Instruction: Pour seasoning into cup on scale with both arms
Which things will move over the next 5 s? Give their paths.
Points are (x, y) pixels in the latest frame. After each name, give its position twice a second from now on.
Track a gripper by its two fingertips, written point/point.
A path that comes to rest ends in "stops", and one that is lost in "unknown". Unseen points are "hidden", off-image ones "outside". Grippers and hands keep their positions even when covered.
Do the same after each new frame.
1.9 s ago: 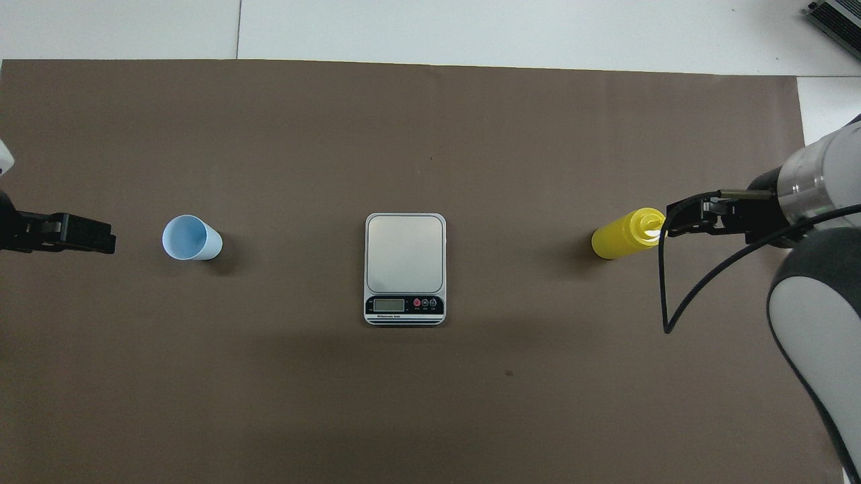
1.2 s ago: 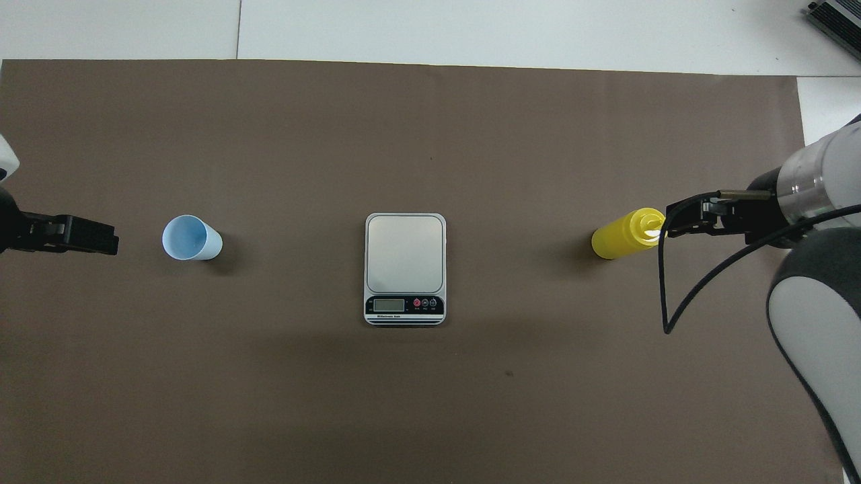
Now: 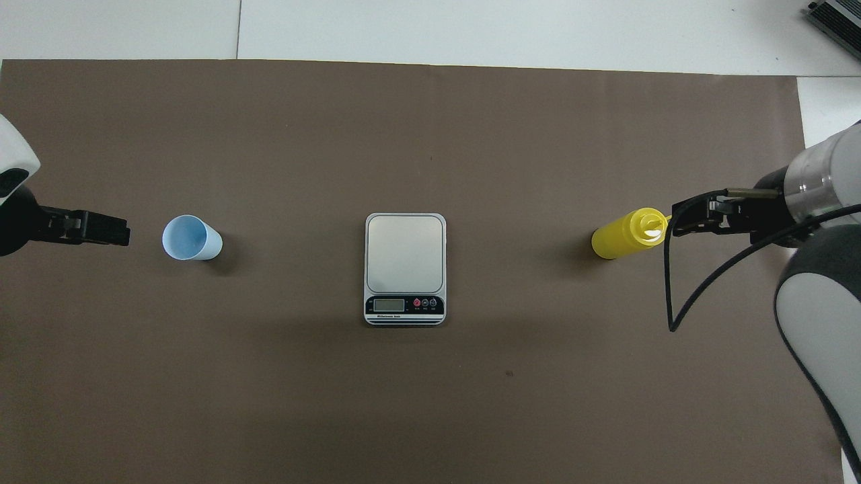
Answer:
light blue cup: (192, 239) (192, 239) (192, 239) (192, 239) (192, 239) (193, 238) (193, 215) (256, 195) (343, 212) (382, 231) (404, 243)
robot's left gripper: (119, 234)/(45, 231) (150, 219)/(88, 223) (174, 211)/(121, 221) (186, 230)/(136, 241) (187, 235)/(141, 248) (177, 242)/(165, 245) (162, 220)/(161, 221) (240, 198)/(238, 199) (329, 218)/(327, 218) (375, 238)/(373, 239) (387, 250)/(385, 250)

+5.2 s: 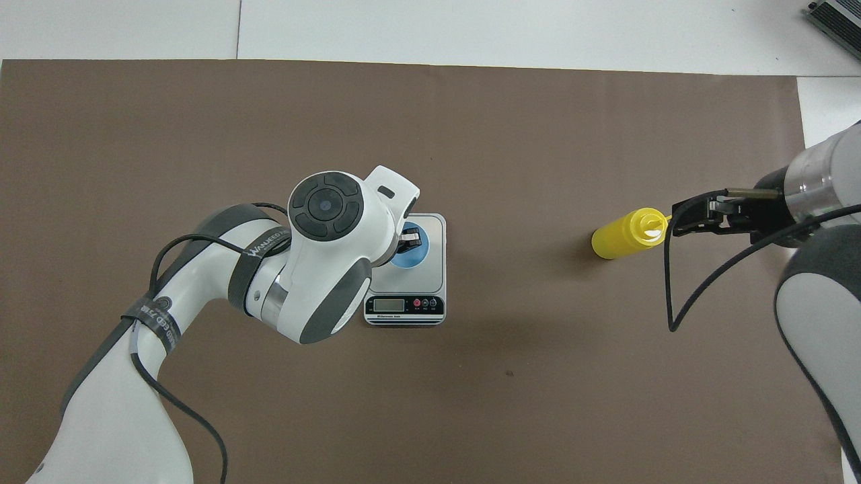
robot's left gripper: (388, 249)/(386, 249) (392, 249)/(380, 252) (361, 213)/(309, 229) (272, 198)/(215, 210) (180, 211)/(118, 209) (124, 218)/(53, 210) (107, 208)/(31, 203) (114, 213)/(40, 208) (114, 215)/(39, 211) (113, 223)/(39, 218) (109, 223)/(34, 218)
robot's right gripper: (751, 234)/(679, 227) (751, 234)/(679, 227) (751, 234)/(679, 227) (751, 234)/(679, 227) (785, 237)/(715, 216) (796, 243)/(749, 197) (771, 246)/(749, 192) (722, 240)/(712, 186) (678, 252)/(673, 201) (638, 250)/(633, 202) (617, 252)/(614, 210)

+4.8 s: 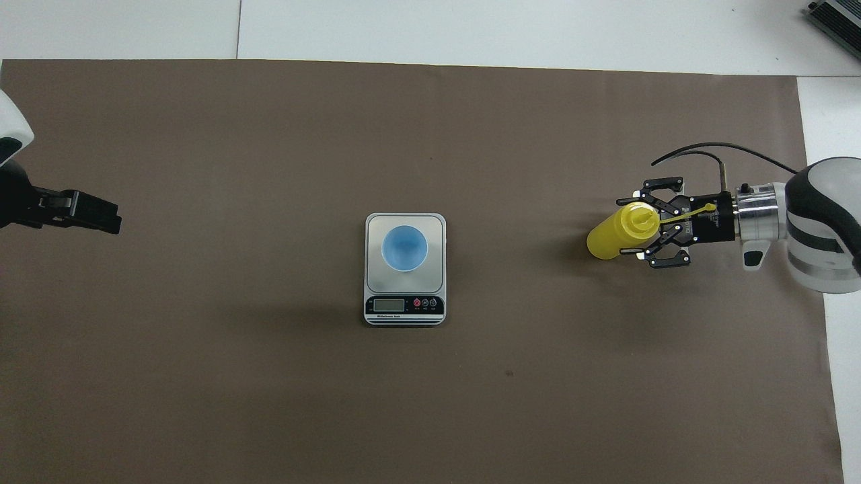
yellow squeeze bottle: (623, 231) (620, 232) (618, 214) (567, 194) (504, 200) (469, 203) (477, 199) (484, 200) (478, 199) (475, 193) (476, 192)
robot's right gripper: (619, 250)/(616, 205) (612, 251)/(609, 219) (607, 232)/(606, 203) (552, 202)/(555, 172) (489, 206)/(492, 175) (466, 220)/(462, 190) (473, 218)/(461, 192) (487, 212)/(468, 189) (483, 210)/(463, 187) (481, 201)/(461, 179) (480, 200)/(461, 177)

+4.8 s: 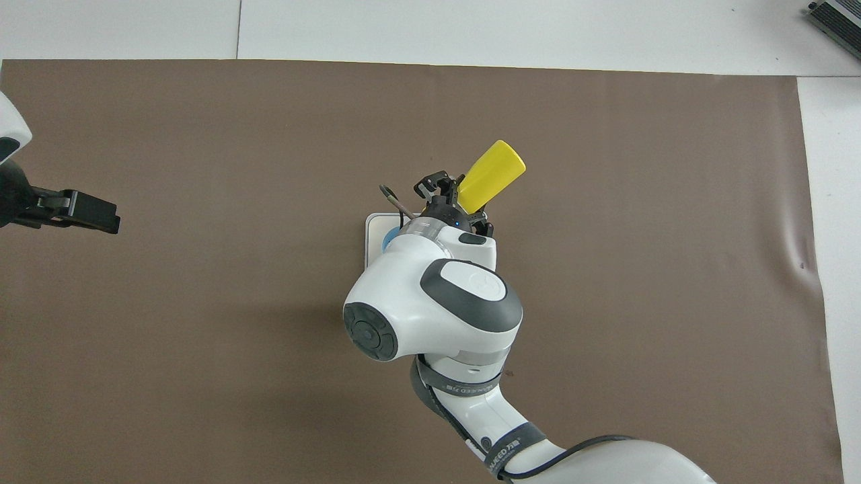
yellow squeeze bottle: (475, 192) (479, 192) (496, 180) (516, 172) (553, 169) (620, 174) (672, 197) (675, 226) (656, 240) (648, 246) (646, 249)
robot's right gripper: (480, 201)/(460, 178) (480, 204)/(462, 180) (490, 196)/(478, 169) (515, 188)/(511, 156) (549, 183)/(555, 149) (606, 193)/(612, 160) (666, 219)/(669, 186) (660, 244)/(663, 213) (642, 254)/(645, 225) (634, 261)/(637, 234) (633, 265)/(636, 237)

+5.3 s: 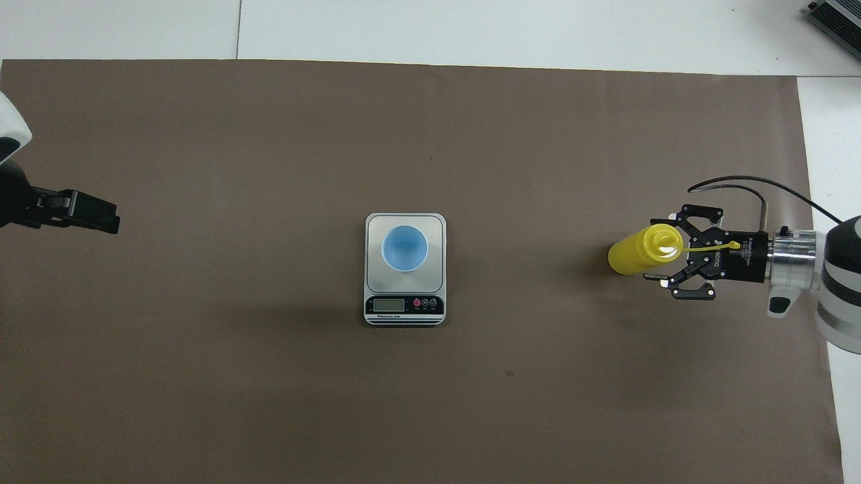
robot's right gripper: (643, 273)/(649, 224) (671, 272)/(680, 224) (703, 276)/(709, 224) (741, 285)/(739, 228) (709, 302)/(694, 244) (704, 296)/(658, 259) (747, 264)/(682, 239) (746, 248)/(669, 232) (758, 245)/(681, 236) (753, 247)/(677, 239) (760, 249)/(683, 240)

